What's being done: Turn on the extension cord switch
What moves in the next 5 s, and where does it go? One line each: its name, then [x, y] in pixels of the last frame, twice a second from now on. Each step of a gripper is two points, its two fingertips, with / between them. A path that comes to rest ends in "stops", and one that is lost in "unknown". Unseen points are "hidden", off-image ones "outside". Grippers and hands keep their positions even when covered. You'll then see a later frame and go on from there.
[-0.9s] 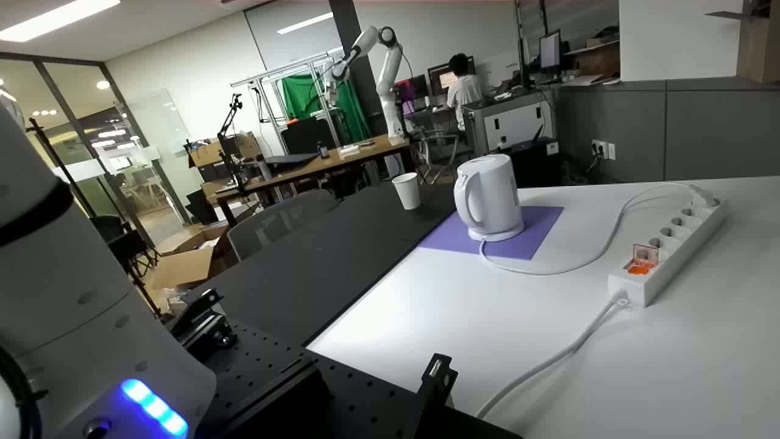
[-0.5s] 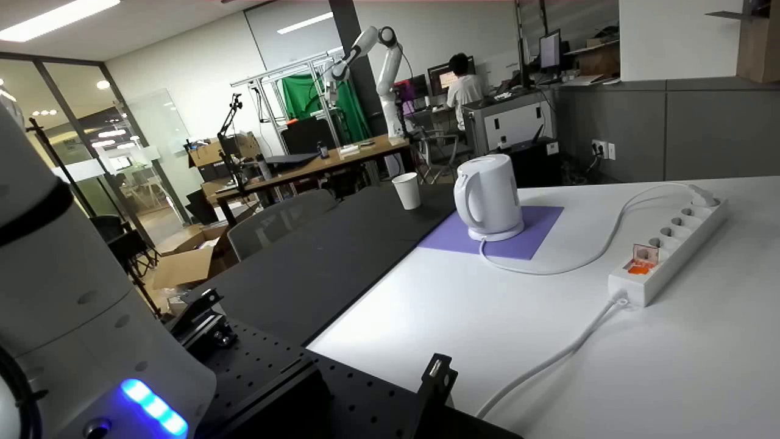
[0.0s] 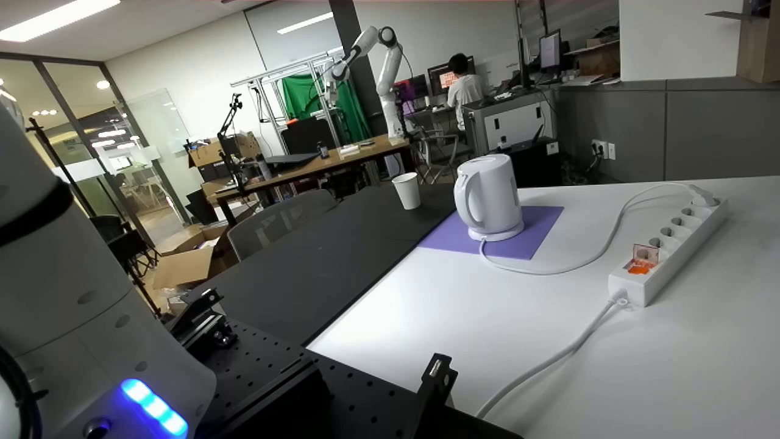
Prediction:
gripper: outside [446, 44]/[413, 55] [487, 137]/[481, 138] [492, 148]/[491, 148] [491, 149]/[491, 149] [500, 176]/[499, 176] [536, 208]/[536, 208] [583, 224]/[582, 224] [616, 241]/[616, 241] [638, 258]/[637, 258] [642, 264]/[641, 264]

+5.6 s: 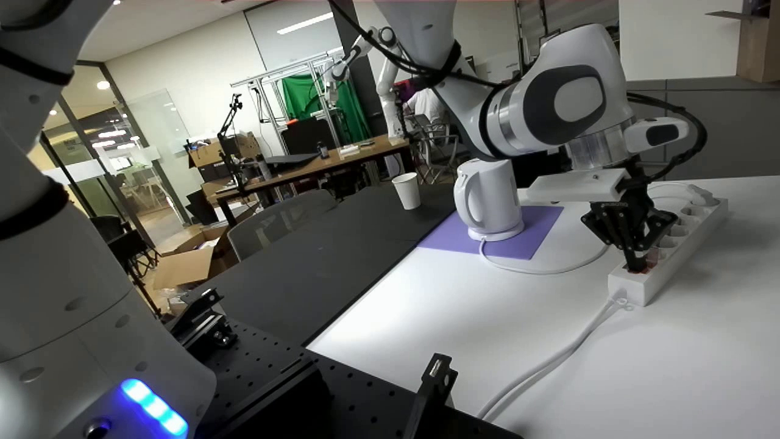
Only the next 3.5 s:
gripper: [638, 266]/[638, 266] [640, 271]/[639, 271] [647, 277]/[646, 277] [626, 259]/[626, 259] [595, 180]/[594, 180] [598, 148]/[596, 148] [617, 132]/[582, 140] [631, 115]/[569, 134]

